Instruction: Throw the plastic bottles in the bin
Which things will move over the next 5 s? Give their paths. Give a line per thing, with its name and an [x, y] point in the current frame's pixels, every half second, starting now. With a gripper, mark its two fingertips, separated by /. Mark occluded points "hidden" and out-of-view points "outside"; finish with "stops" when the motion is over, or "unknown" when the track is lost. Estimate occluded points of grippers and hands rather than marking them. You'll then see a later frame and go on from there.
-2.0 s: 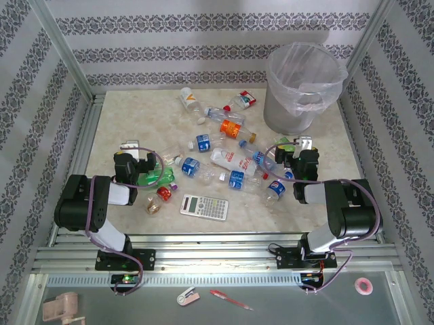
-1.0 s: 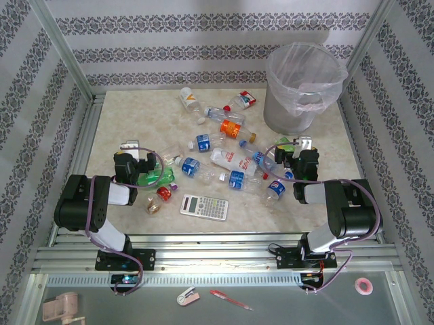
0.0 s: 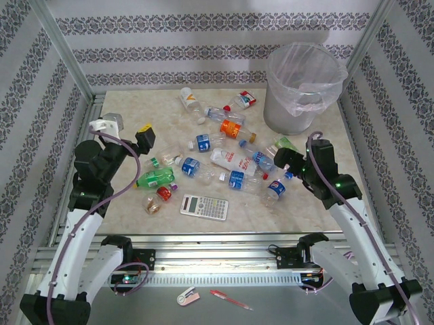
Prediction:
clear Pepsi bottle with blue cap: [277, 189] [277, 189] [277, 189] [279, 181] [293, 136] [308, 92] [335, 40] [345, 19] [324, 32] hidden hidden
robot's left gripper: [123, 120]/[150, 125] [149, 128]/[170, 141] [156, 138]/[172, 157] [156, 147]/[172, 165] [158, 144]/[174, 161] [162, 136]/[179, 150] [168, 130]/[185, 143] [169, 129]/[188, 141] [169, 128]/[189, 140] [170, 127]/[190, 140] [172, 124]/[190, 138]
robot's right gripper: [281, 155]/[303, 166] [276, 175]/[295, 189] [274, 177]/[289, 190] [274, 182]/[285, 192] [276, 175]/[285, 183] [292, 109]/[303, 116] [325, 29]/[341, 33] outside [303, 47]/[321, 54] [291, 44]/[311, 53] [263, 115]/[283, 120]

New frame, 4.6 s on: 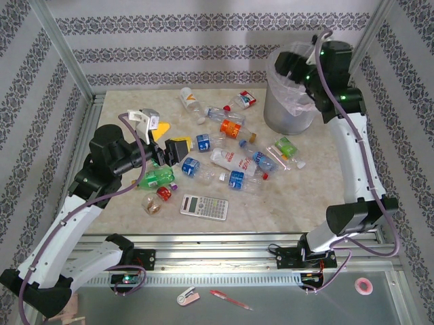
clear bottle with blue label and white cap: [242, 181] [242, 181] [242, 181] [242, 181] [242, 181] [242, 182] [240, 183] [239, 185] [235, 188] [230, 192] [228, 191]
robot's left gripper: [170, 126]/[190, 139] [172, 124]/[191, 138] [171, 122]/[190, 138] [167, 122]/[185, 139] stops
robot's right gripper: [281, 58]/[301, 66] [259, 123]/[280, 127] [227, 167]/[248, 161] [231, 186]/[250, 174] [233, 188]/[250, 174] [231, 187]/[246, 174] [231, 185]/[242, 176] [231, 185]/[241, 177] [229, 184]/[238, 179] [228, 179]/[234, 176] [226, 179]/[233, 175]

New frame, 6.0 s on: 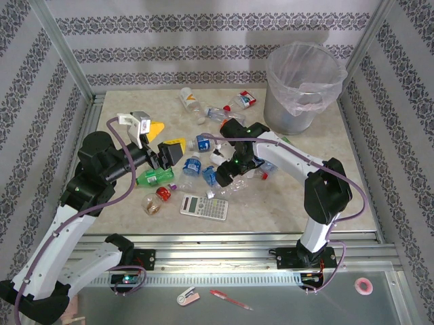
clear bottle with blue label and white cap: [228, 188] [228, 188] [228, 188] [228, 188] [231, 188] [233, 188] [233, 187] [248, 128] [263, 68] [298, 10] [319, 8]
robot's left gripper: [165, 126]/[184, 140] [162, 127]/[182, 142] [159, 128]/[179, 143] [157, 130]/[178, 145] [156, 132]/[177, 146] [156, 132]/[177, 146] [156, 133]/[177, 148] [156, 133]/[177, 148] [161, 126]/[181, 141] [164, 122]/[185, 137] [165, 122]/[186, 135]
robot's right gripper: [223, 183]/[238, 173] [226, 191]/[234, 175] [227, 190]/[226, 171] [218, 189]/[214, 170] [219, 192]/[215, 174] [222, 197]/[219, 180] [221, 195]/[219, 183] [216, 175]/[217, 161] [226, 102]/[237, 86] [271, 21]/[293, 7] [294, 13]/[313, 5]

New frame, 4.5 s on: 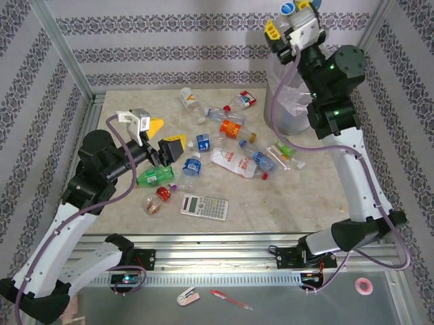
clear bottle with blue label and white cap: [298, 10] [319, 8] hidden hidden hidden hidden hidden hidden hidden hidden hidden
blue-tinted bottle with blue cap: [260, 158] [260, 158] [260, 158] [260, 158] [260, 158] [260, 158] [260, 158] [260, 157] [259, 154] [259, 151] [262, 128]
robot's right gripper: [271, 20]/[293, 6] [294, 14]/[313, 6] [280, 49]/[306, 40] [275, 71]/[303, 64] [265, 128]/[287, 127] [252, 154]/[272, 152] [250, 160]/[267, 154] [251, 160]/[265, 154] [253, 161]/[261, 157] [254, 157]/[260, 154] [250, 144]/[256, 141]

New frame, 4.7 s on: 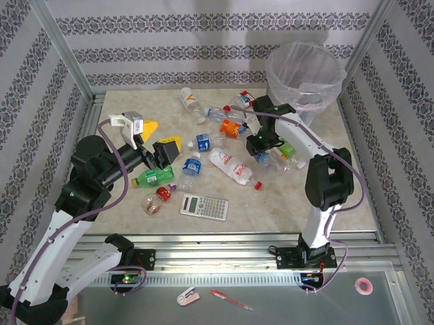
blue-tinted bottle with blue cap: [258, 150] [264, 113] [270, 76] [286, 52] [305, 32] [316, 22] [301, 53] hidden hidden hidden hidden
robot's right gripper: [253, 153]/[259, 150] [246, 134]/[252, 131] [258, 89]/[264, 86] [289, 49]/[296, 47] [307, 27]/[314, 25] [317, 21]/[324, 20] [293, 61]/[311, 63] [282, 61]/[304, 60] [243, 120]/[261, 117] [238, 145]/[255, 144] [237, 168]/[253, 165]

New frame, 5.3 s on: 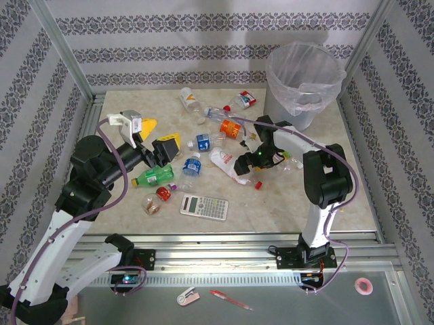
white-labelled bottle with red cap: [234, 168] [234, 168] [234, 168] [229, 169] [224, 170] [223, 170] [222, 170] [223, 165] [233, 122] [276, 55] [329, 14]
robot's right gripper: [239, 174]/[255, 170] [236, 176]/[253, 171] [234, 180]/[249, 173] [234, 177]/[242, 172] [231, 176]/[240, 171] [229, 178]/[239, 172] [229, 179]/[235, 176] [231, 176]/[235, 174] [237, 136]/[241, 134] [274, 71]/[280, 69] [332, 24]/[340, 23]

